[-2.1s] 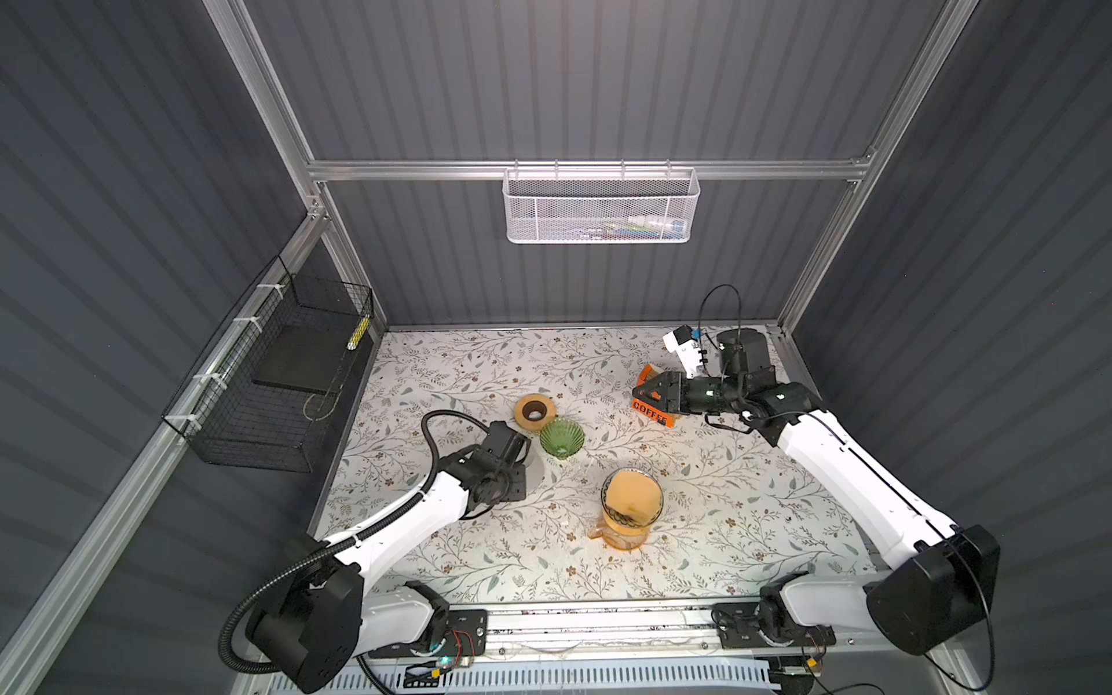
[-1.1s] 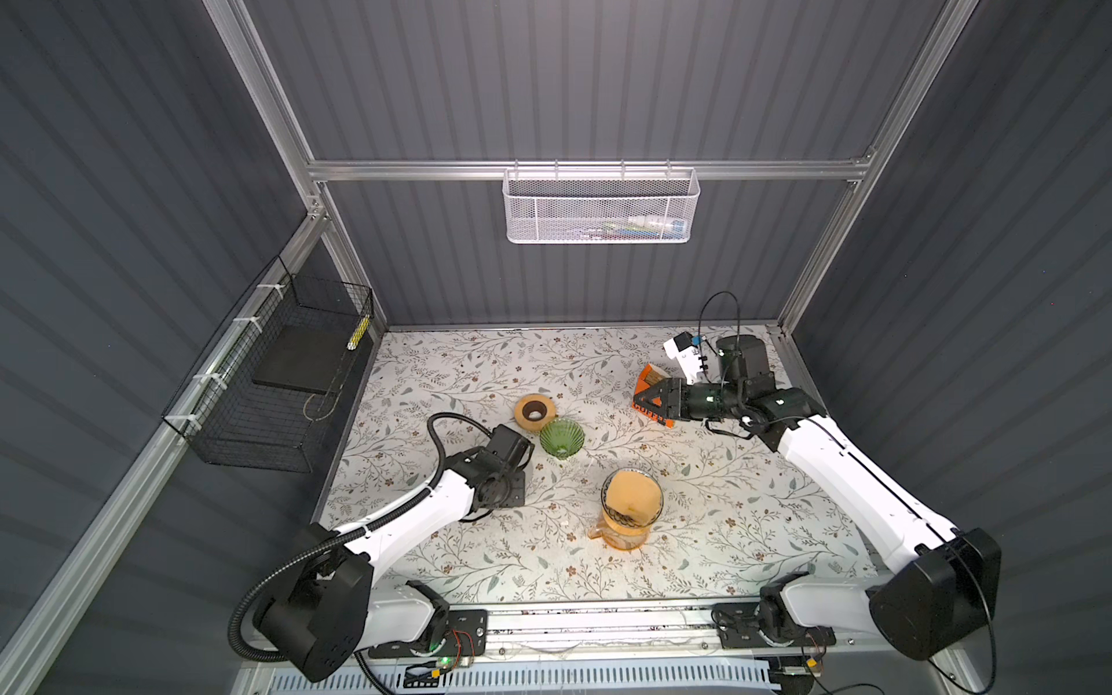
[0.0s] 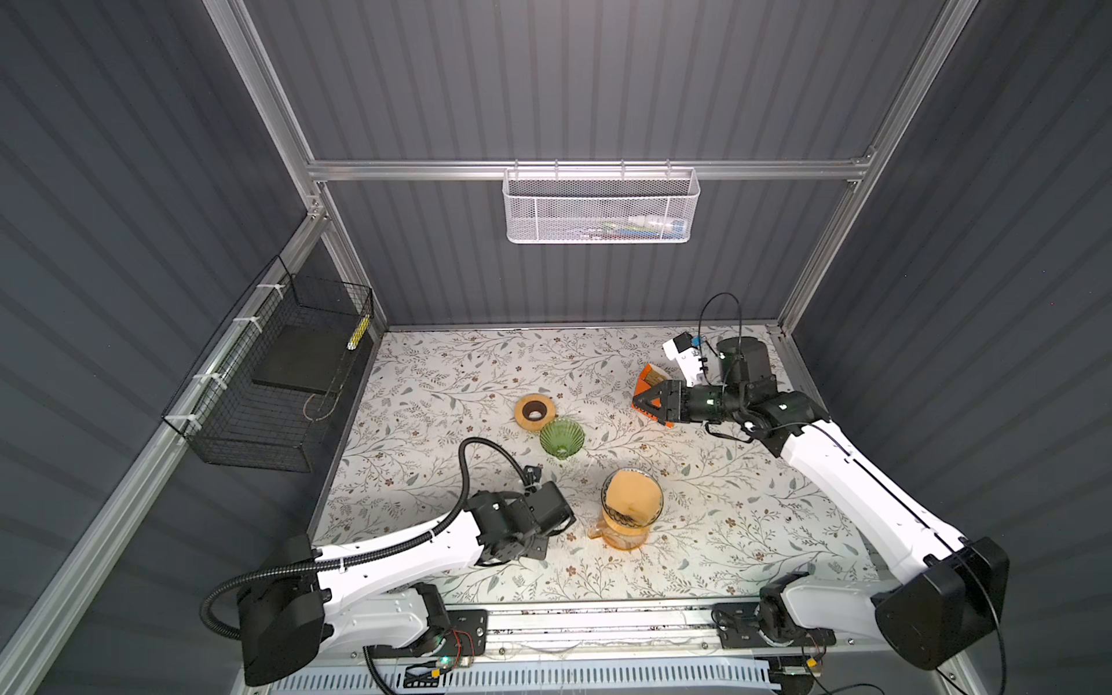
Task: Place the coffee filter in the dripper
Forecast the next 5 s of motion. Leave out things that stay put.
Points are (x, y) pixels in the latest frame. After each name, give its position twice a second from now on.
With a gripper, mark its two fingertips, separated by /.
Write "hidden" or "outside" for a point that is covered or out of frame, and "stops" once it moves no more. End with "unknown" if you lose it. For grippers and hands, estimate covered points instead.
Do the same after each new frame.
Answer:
robot's left gripper: (525, 533)/(531, 534) (530, 546)/(536, 547) (528, 549)/(535, 550) (504, 554)/(521, 554) (478, 552)/(497, 548) (470, 548)/(489, 544) (470, 537)/(490, 533) (493, 507)/(513, 504) (490, 422)/(510, 414) (513, 410)/(533, 403) (513, 417)/(531, 411)
robot's right gripper: (633, 401)/(641, 402) (629, 404)/(638, 405) (629, 405)/(637, 406) (626, 404)/(635, 405) (619, 403)/(628, 404) (616, 402)/(624, 403) (612, 402)/(621, 403) (611, 400)/(620, 400) (611, 383)/(620, 385) (616, 367)/(625, 370) (616, 366)/(626, 369)

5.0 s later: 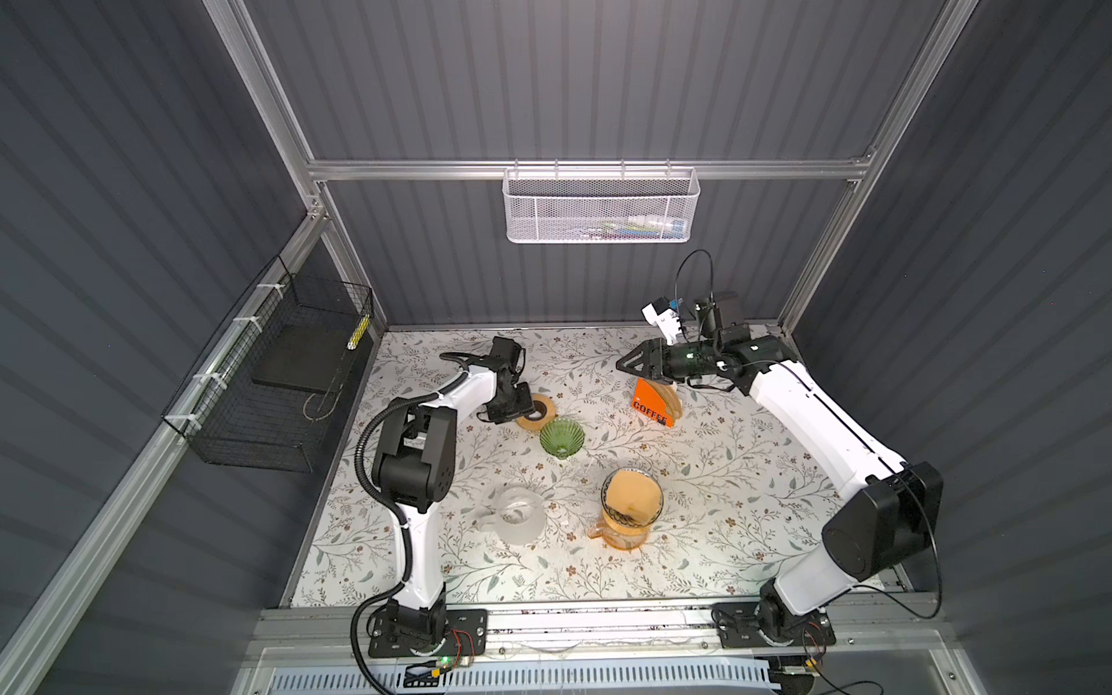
wooden ring holder: (533, 412) (533, 412) (533, 412) (522, 408) (509, 441) (517, 491) (520, 504) stops
robot's left gripper: (513, 417)/(531, 411) (515, 418)/(529, 414) (517, 418)/(527, 414) (504, 401)/(515, 397) (491, 451)/(504, 447) (496, 499)/(509, 495) (496, 512)/(509, 508) stops

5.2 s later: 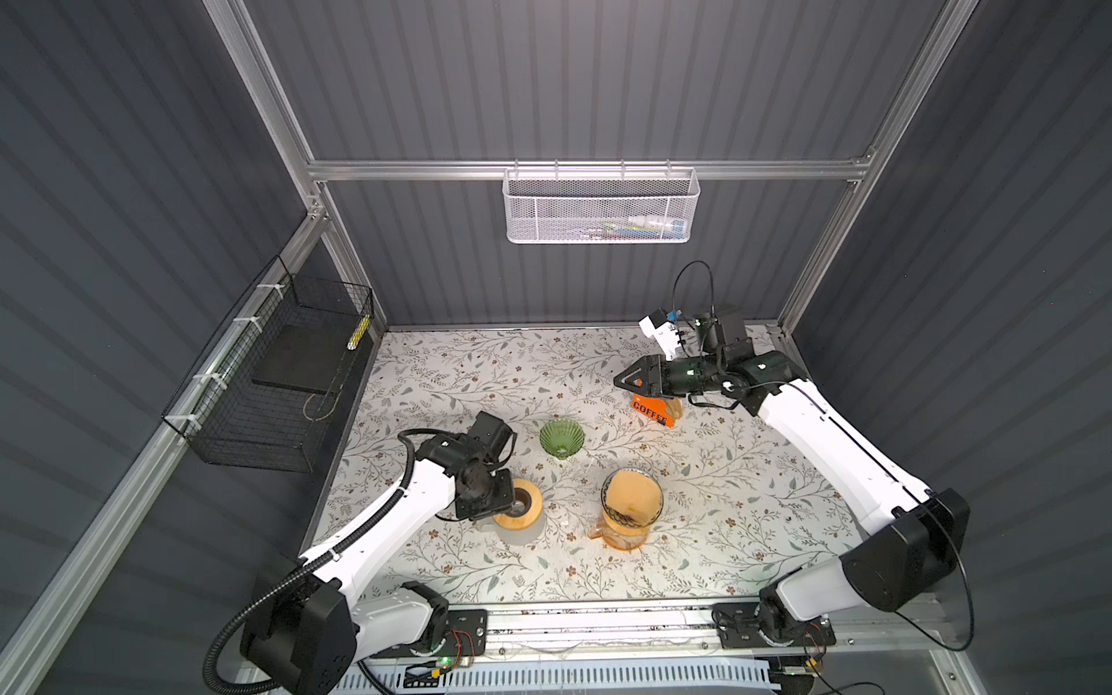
green glass dripper: (561, 438) (561, 438) (561, 438) (561, 438) (563, 436) (566, 434) (554, 425) (536, 423) (530, 448) (523, 472) (519, 488)
robot's left gripper: (493, 511)/(508, 507) (491, 507)/(508, 502) (494, 463)/(510, 459) (533, 441)/(547, 439) (543, 440)/(550, 439) (550, 434)/(551, 434) (542, 414)/(543, 413) (505, 451)/(505, 451) (495, 489)/(496, 488) stops
robot's right gripper: (614, 382)/(624, 384) (613, 382)/(623, 384) (605, 372)/(616, 374) (600, 371)/(611, 374) (599, 372)/(610, 375) (599, 372)/(610, 375) (593, 376)/(604, 378) (576, 394)/(587, 393) (560, 431)/(572, 428) (556, 436)/(567, 433) (553, 437)/(565, 434)

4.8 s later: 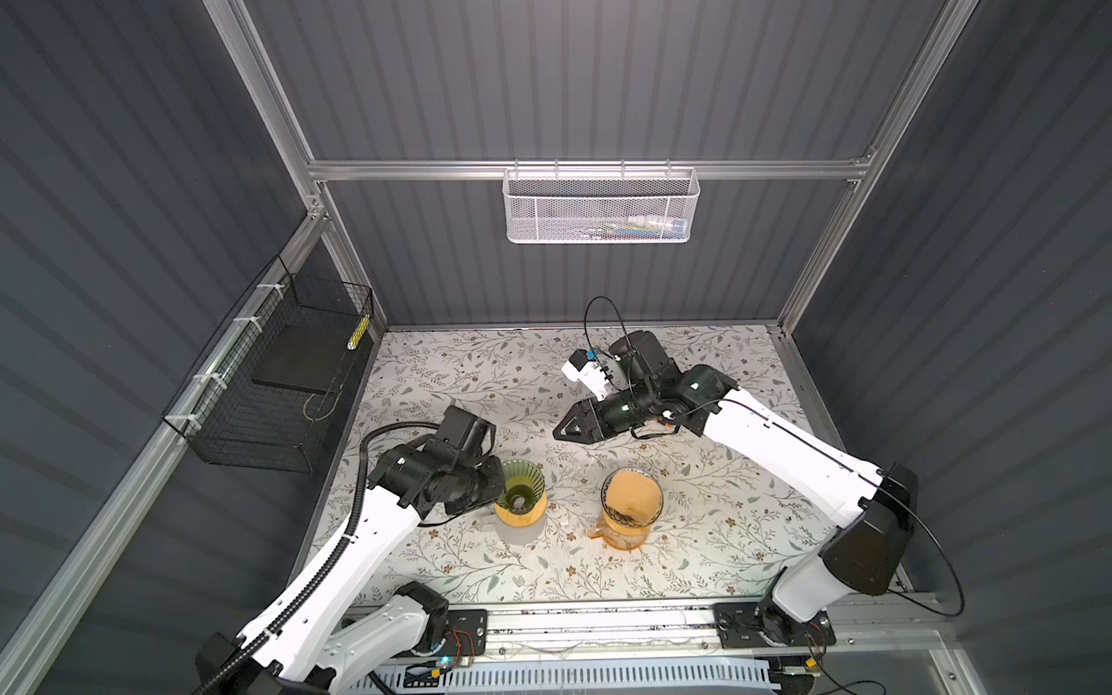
robot's right gripper: (554, 436)/(565, 434) (554, 436)/(565, 433) (548, 446)/(559, 442) (537, 482)/(549, 476) (537, 488)/(547, 483) stops

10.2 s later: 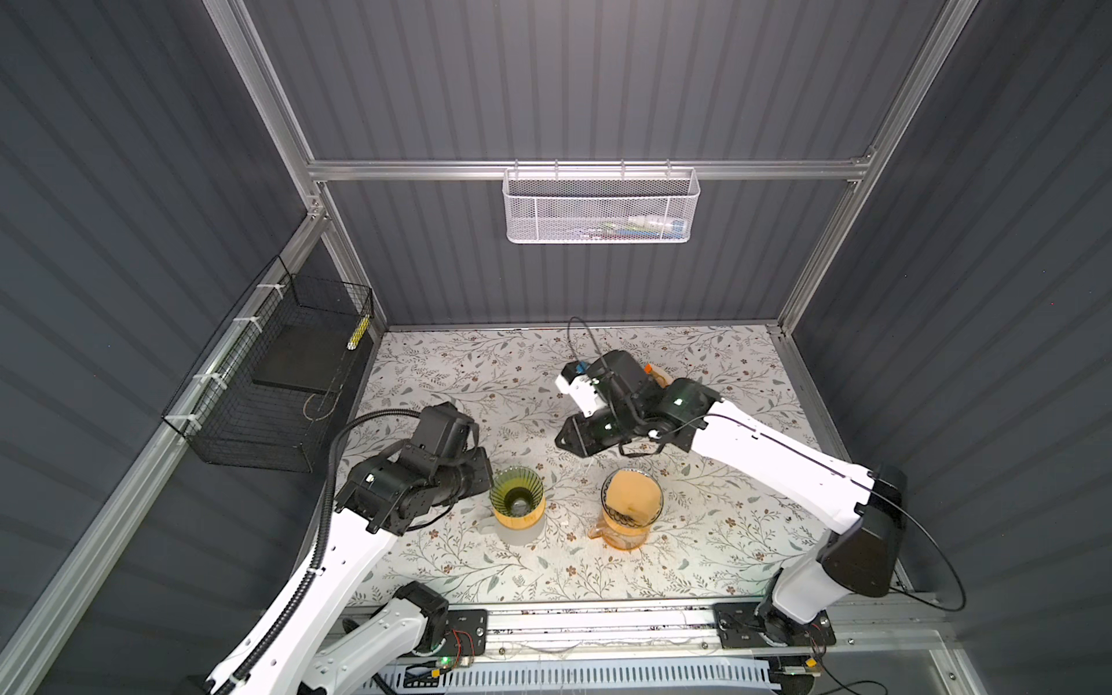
robot's left gripper: (481, 473)/(488, 471) (521, 429)/(528, 427) (527, 429)/(533, 427) stops
robot's right gripper: (556, 444)/(564, 441) (664, 415)/(672, 416) (681, 420)/(689, 423) (672, 417)/(679, 420) stops

